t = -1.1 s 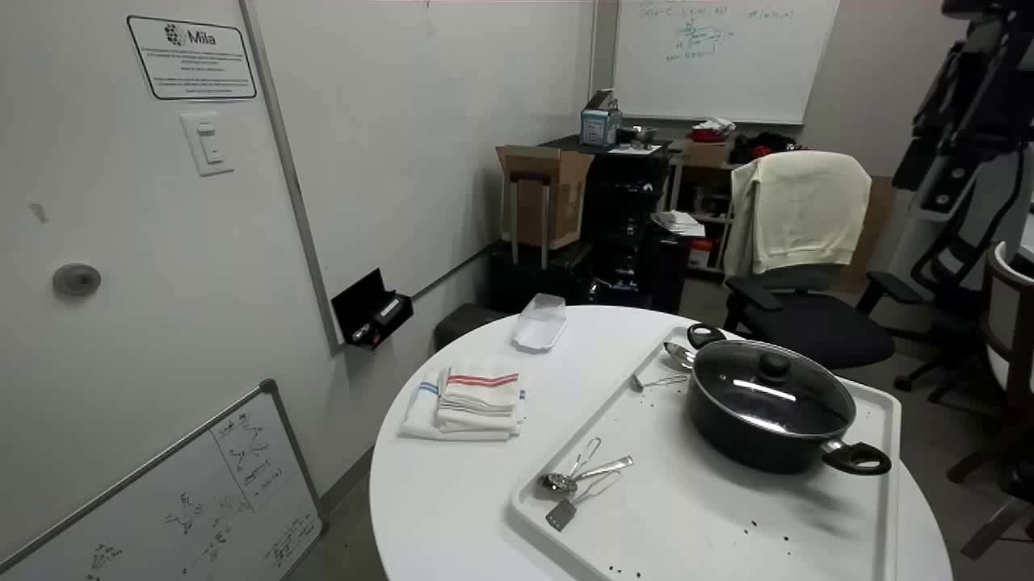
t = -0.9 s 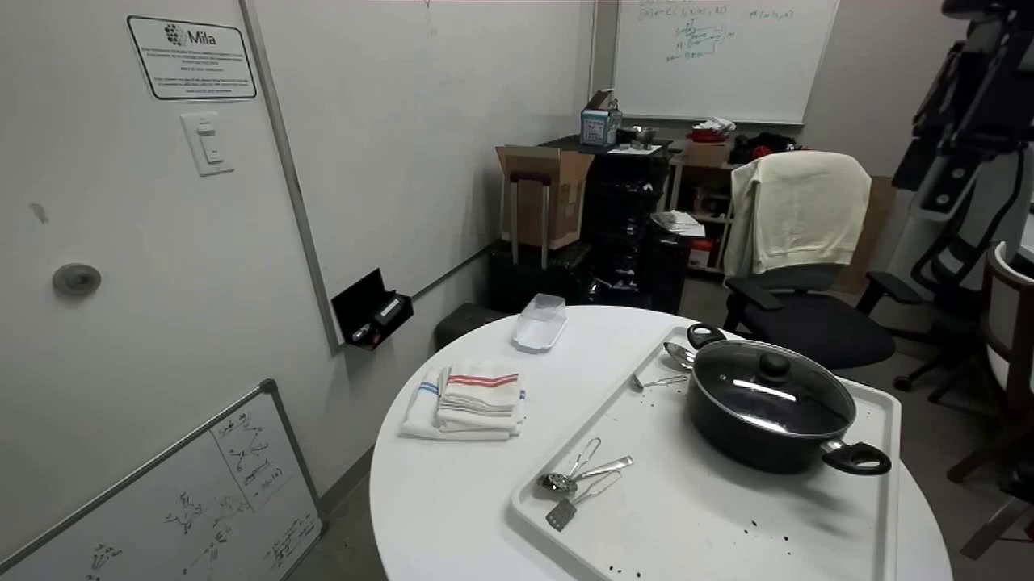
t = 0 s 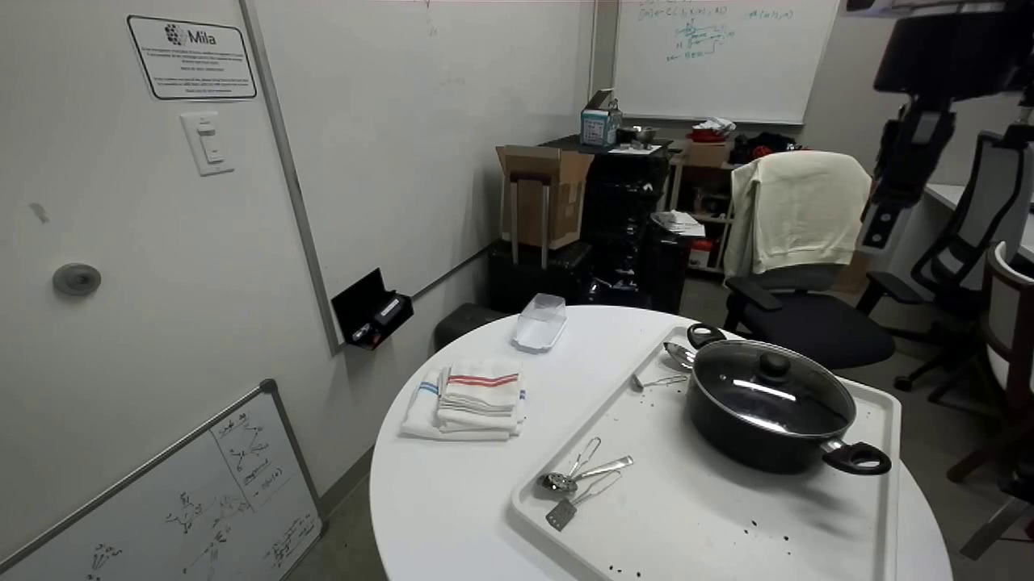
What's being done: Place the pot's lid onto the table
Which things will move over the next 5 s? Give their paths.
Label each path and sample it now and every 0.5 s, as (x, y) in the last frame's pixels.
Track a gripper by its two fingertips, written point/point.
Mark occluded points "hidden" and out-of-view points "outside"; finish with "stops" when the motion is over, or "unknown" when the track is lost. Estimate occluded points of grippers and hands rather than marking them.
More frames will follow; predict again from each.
gripper: (869, 223)/(865, 250) (830, 258)/(805, 277) (815, 292)/(781, 307) (816, 319)/(775, 335) (814, 340)/(769, 354) (806, 350)/(760, 362) (798, 359)/(754, 369) (787, 364)/(762, 369) (787, 363)/(762, 368) (784, 349)/(759, 354) (775, 361)/(753, 371)

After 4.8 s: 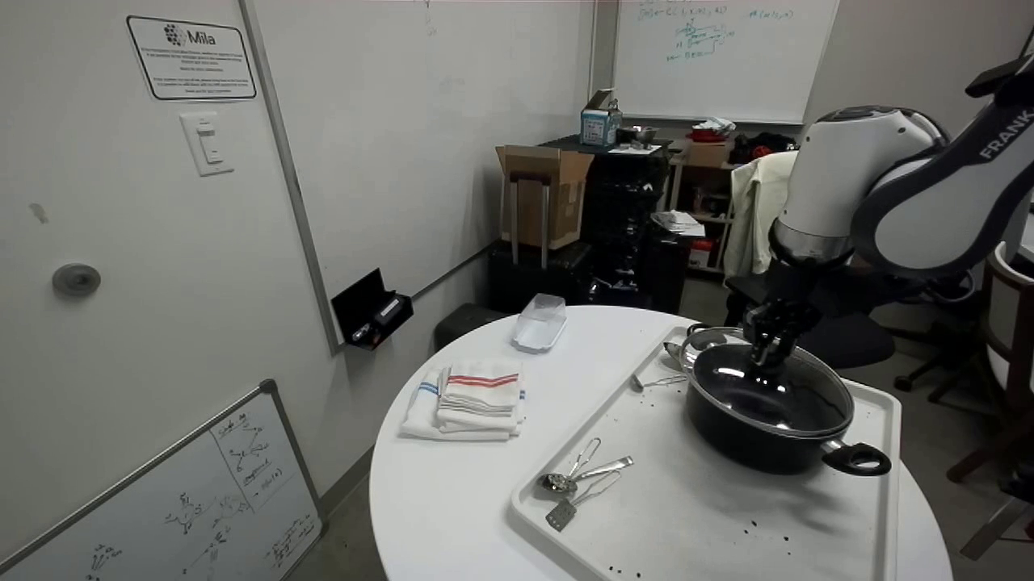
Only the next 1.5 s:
glass pot lid with black knob: (767, 381) (755, 413) (742, 464) (729, 502)
gripper: (780, 353)/(757, 360) (764, 381)/(745, 396) (750, 428)/(735, 451) (731, 463)/(717, 488)

